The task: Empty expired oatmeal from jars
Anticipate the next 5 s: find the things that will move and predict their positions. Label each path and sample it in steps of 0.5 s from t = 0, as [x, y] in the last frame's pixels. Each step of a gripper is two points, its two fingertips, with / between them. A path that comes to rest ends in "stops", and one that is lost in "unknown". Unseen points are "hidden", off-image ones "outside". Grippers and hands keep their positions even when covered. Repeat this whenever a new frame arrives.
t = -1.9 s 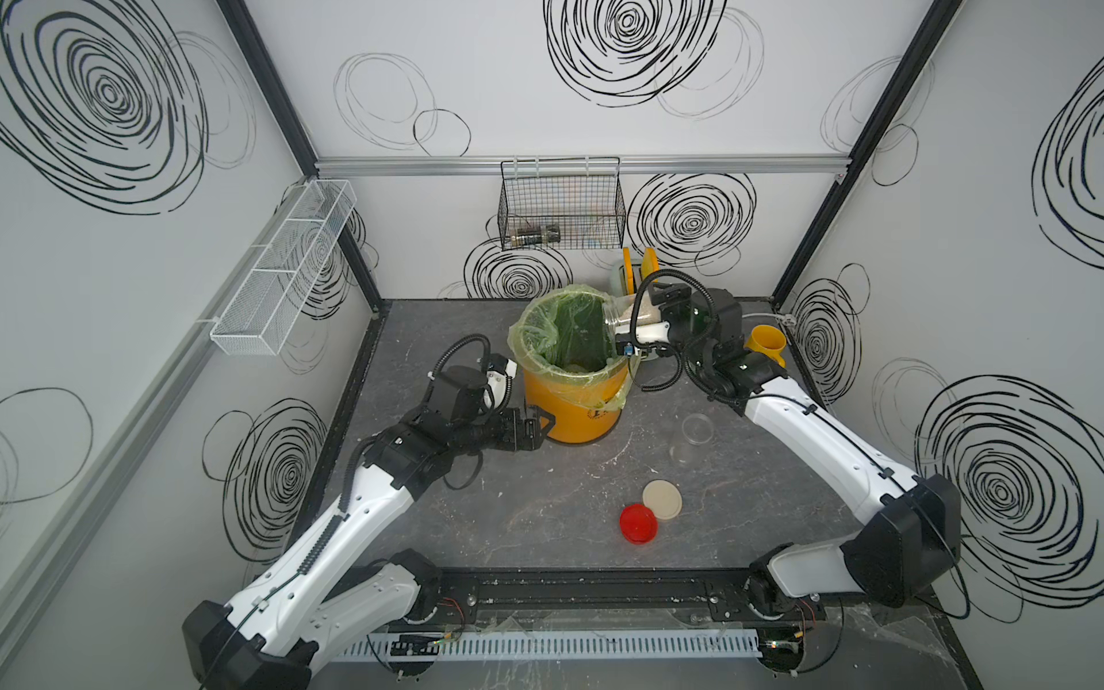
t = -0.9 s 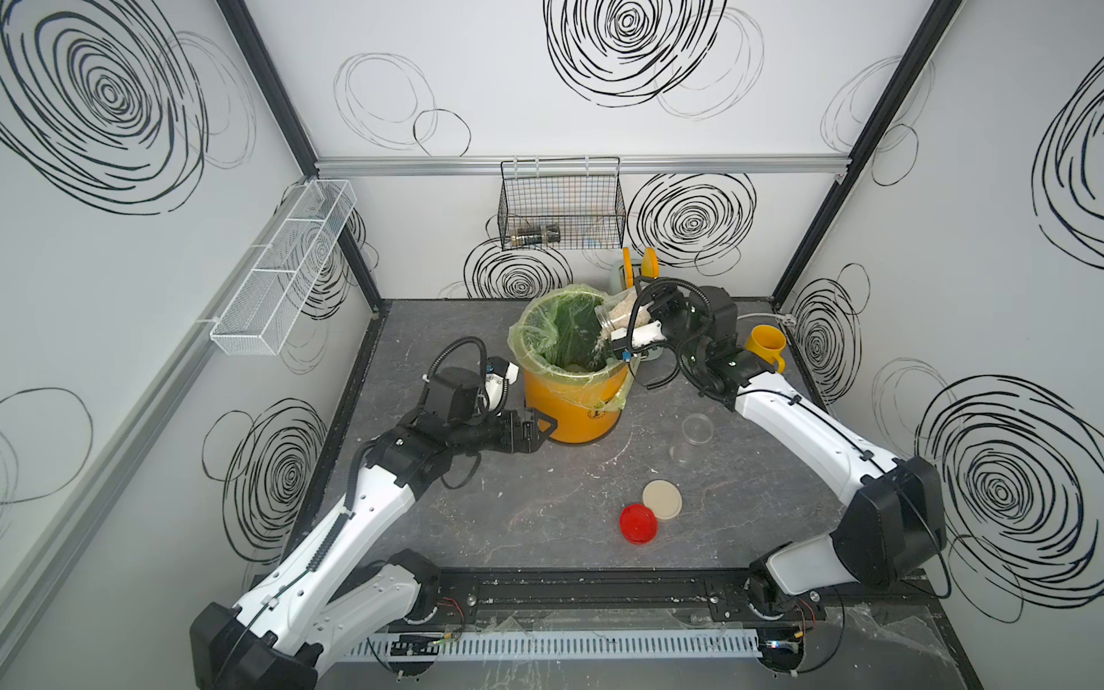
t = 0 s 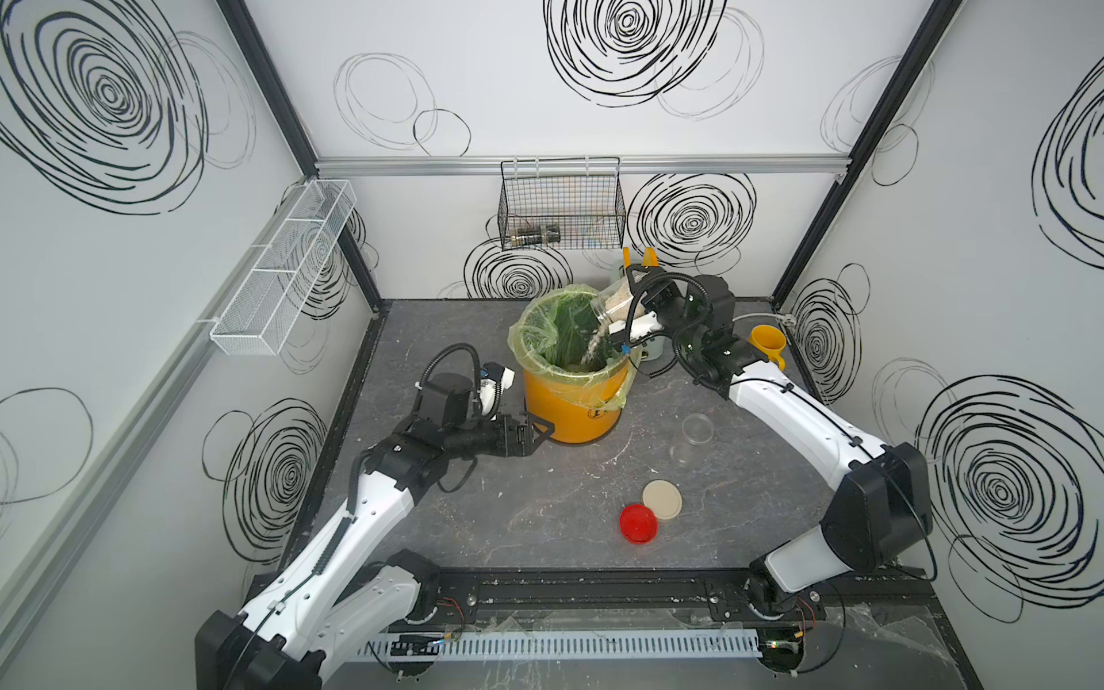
robot's right gripper: [647, 291]/[631, 267] [643, 286]/[628, 262] [639, 280]/[626, 258] [627, 296]/[613, 276] [621, 280]/[608, 260] [621, 283]/[608, 263] [634, 285]/[622, 266] stops

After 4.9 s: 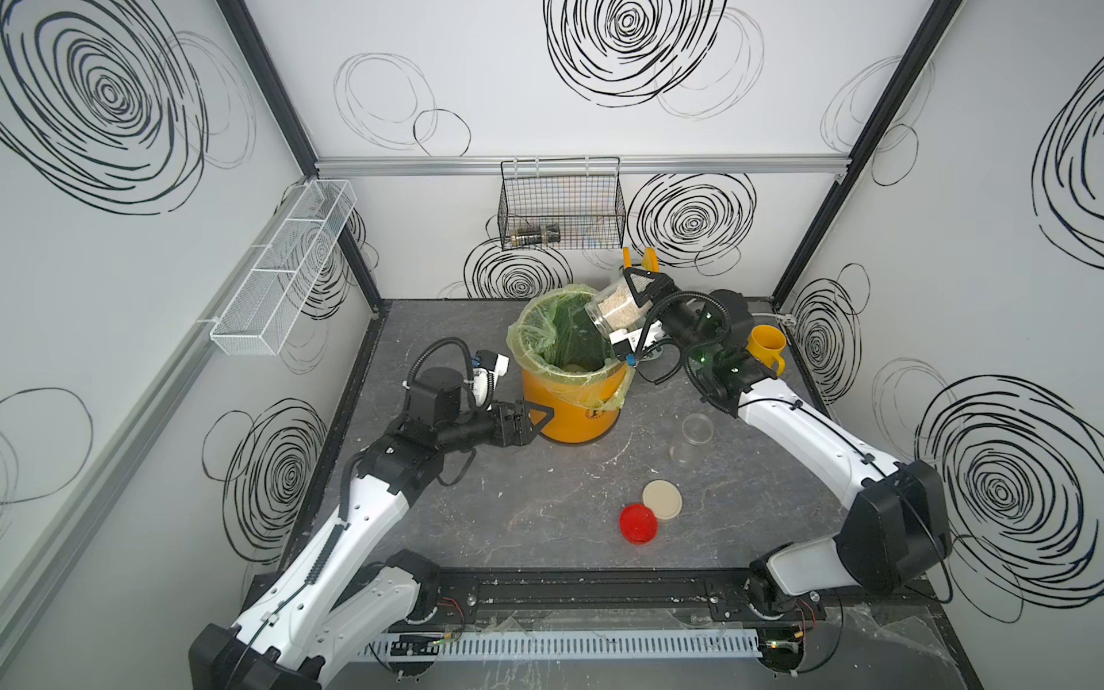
clear oatmeal jar: [619, 304] [617, 304] [615, 304] [612, 304] [602, 301] [593, 302] [592, 300] [598, 294] [594, 298] [602, 308] [621, 302]
robot's left gripper: [523, 410]/[553, 413] [525, 407]/[554, 411] [528, 409]/[558, 412] [524, 399]/[553, 406] [524, 407]/[553, 412] [535, 415]/[564, 425] [540, 416]/[568, 428] [533, 407]/[562, 417] [534, 408]/[563, 419] [537, 407]/[566, 420] [535, 389]/[565, 400]
robot's right gripper: [639, 289]/[628, 270] [638, 292]/[626, 273] [627, 292]/[616, 274] [628, 291]/[617, 273] [620, 284]/[609, 266] [616, 291]/[602, 272] [604, 287]/[589, 267] [625, 275]/[611, 254] [621, 279]/[607, 257] [622, 302]/[611, 276] [628, 305]/[635, 269]

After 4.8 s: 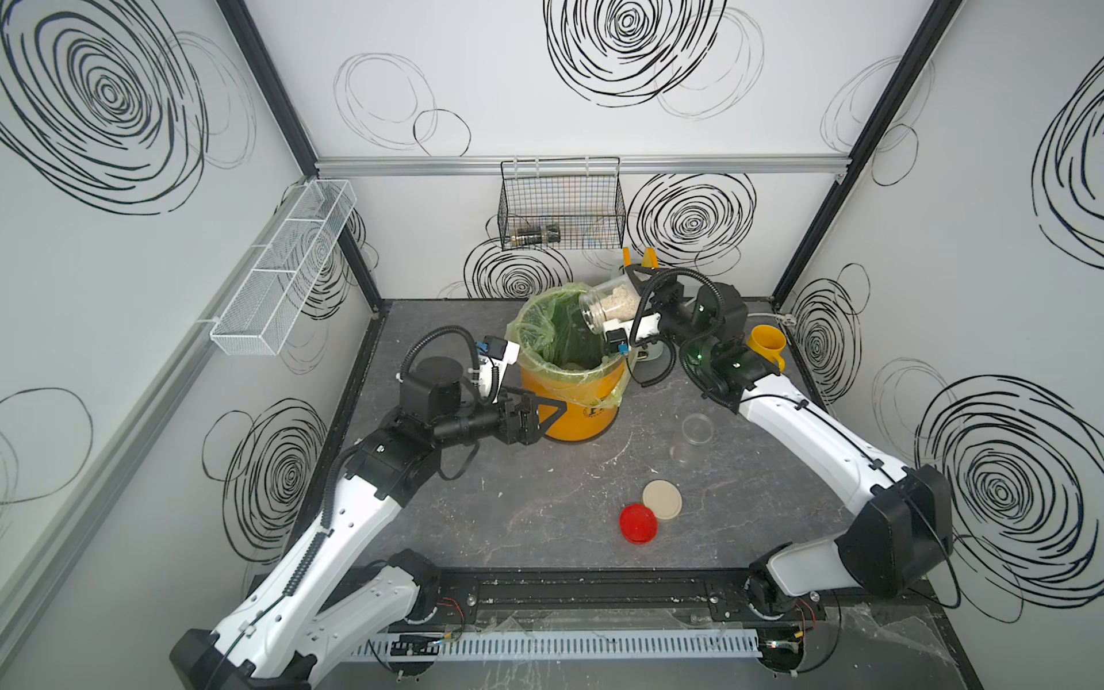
clear oatmeal jar: [616, 302] [628, 302] [668, 326] [642, 359] [622, 379] [612, 386] [607, 389] [601, 389] [590, 378] [584, 354] [595, 358]
robot's left gripper: [536, 396]/[566, 407] [532, 374]/[564, 385] [558, 364]/[586, 405] [600, 374]/[621, 425] [607, 350]/[630, 393] [619, 358]/[641, 403] [616, 357]/[637, 394] [604, 362]/[629, 391] [568, 348]/[603, 351] [553, 333]/[579, 309] [568, 344]/[592, 316]
robot's right gripper: [629, 301]/[628, 268] [626, 315]/[647, 276] [636, 354]/[662, 319] [620, 399]/[632, 366] [602, 421]/[610, 383] [592, 428]/[598, 388] [589, 432]/[594, 391] [593, 432]/[601, 380] [633, 421]/[644, 372] [673, 371]/[662, 354] [639, 373]/[631, 358]

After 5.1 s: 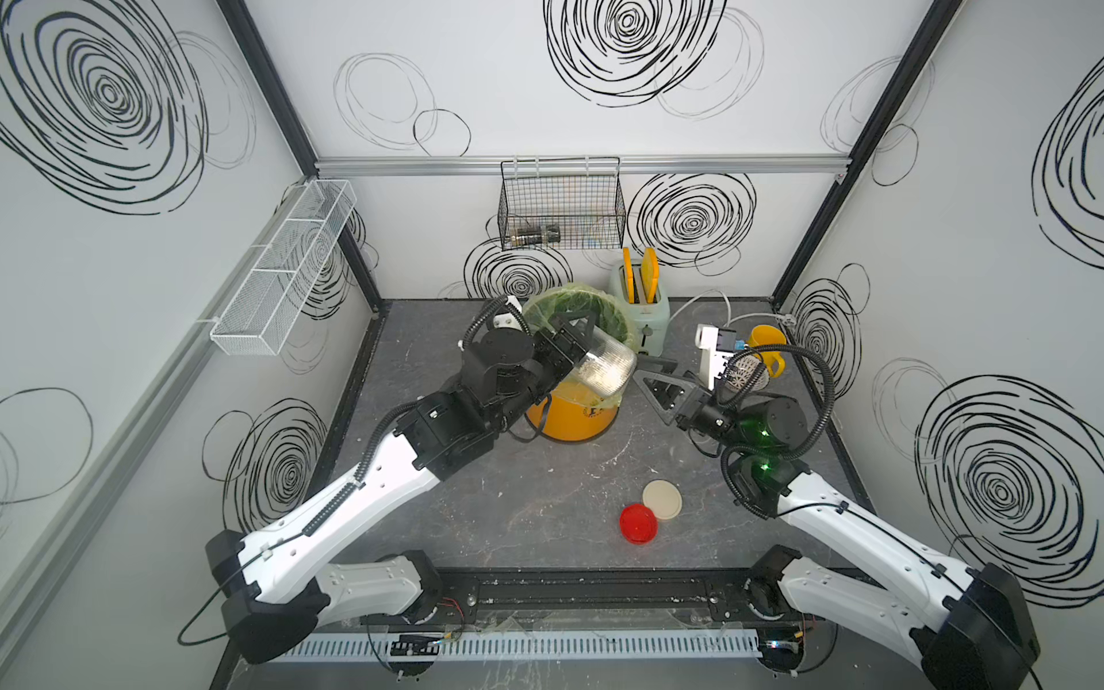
clear oatmeal jar: [597, 359] [604, 360] [611, 360] [616, 361] [619, 361] [623, 352] [626, 338] [630, 324] [623, 298] [619, 298] [607, 314]
robot's left gripper: [569, 344]/[592, 316] [577, 345]/[601, 318] [581, 345]/[604, 318] [584, 343]/[607, 316] [591, 341]/[615, 317] [574, 333]/[603, 309] [562, 335]/[593, 314] [532, 330]/[568, 316] [504, 359]/[545, 353] [495, 379]/[536, 375] [494, 386]/[535, 383]
robot's right gripper: [633, 373]/[626, 358] [612, 380]/[607, 363] [611, 378]/[607, 356] [611, 374]/[608, 354] [618, 376]/[618, 354] [614, 370]/[622, 353] [624, 357]/[638, 346] [623, 339]/[647, 327] [611, 311]/[645, 298] [603, 308]/[641, 297] [594, 322]/[632, 310]

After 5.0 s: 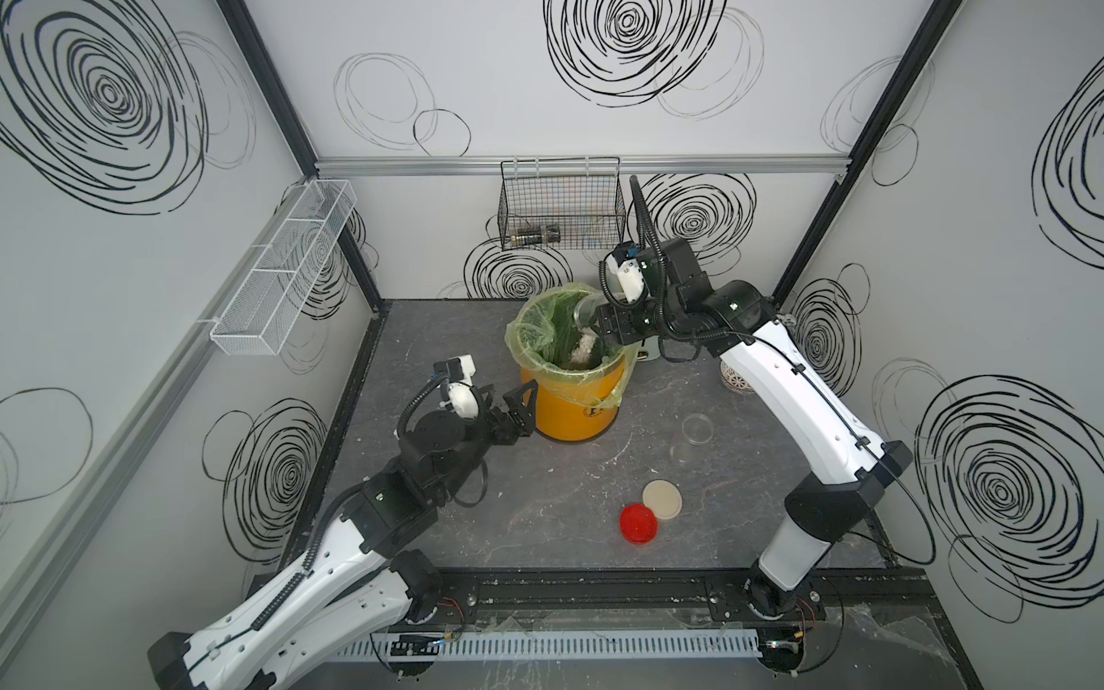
clear oatmeal jar: [607, 314] [604, 321] [606, 319] [609, 317] [607, 321] [618, 326] [610, 335] [606, 336] [603, 336] [600, 332] [593, 332]
robot's right gripper: [594, 322]/[632, 310] [589, 331]/[625, 318] [586, 322]/[623, 311] [596, 318]/[630, 319] [597, 315]/[628, 326] [609, 310]/[637, 331] [607, 311]/[624, 343] [609, 282]/[634, 308] [593, 332]/[627, 340] [574, 330]/[613, 323] [580, 334]/[619, 325]

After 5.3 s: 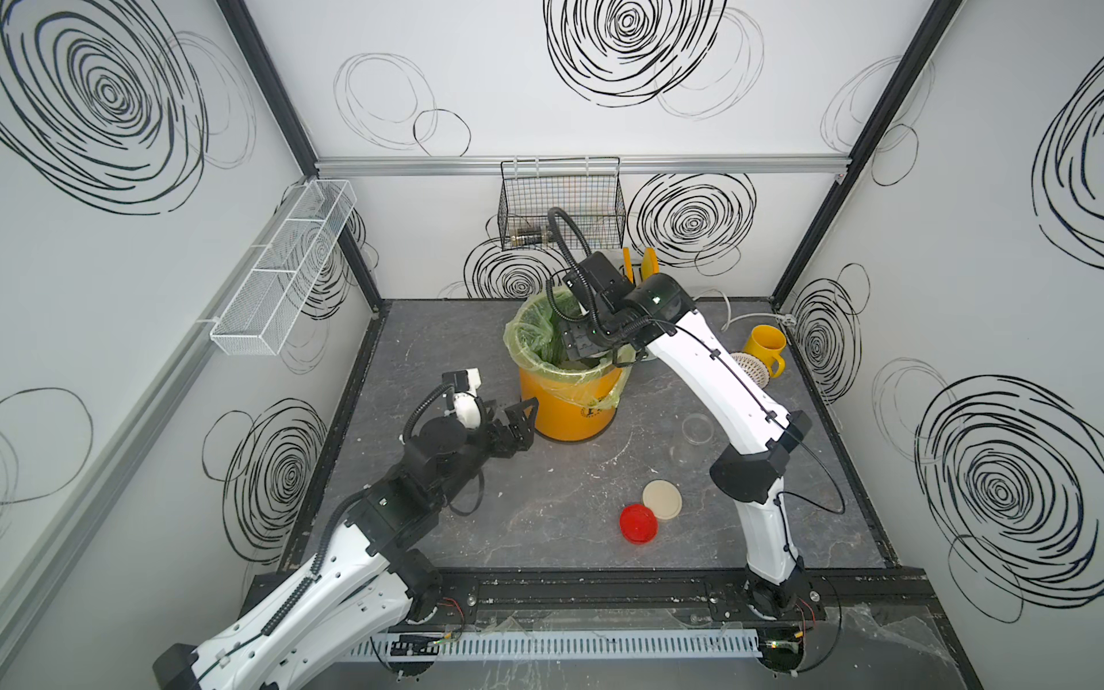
clear oatmeal jar: [585, 335] [573, 338] [559, 344] [562, 341] [585, 327] [611, 313] [608, 321] [605, 328] [607, 330] [610, 324] [614, 302]
robot's right gripper: [570, 341]/[609, 329] [568, 339]/[607, 323] [557, 344]/[593, 321] [554, 347]/[586, 320] [590, 321]/[629, 301] [612, 319]/[642, 320] [637, 296]/[649, 317] [612, 313]/[623, 339] [612, 320]/[615, 354] [618, 310]/[618, 350] [611, 282]/[625, 314]

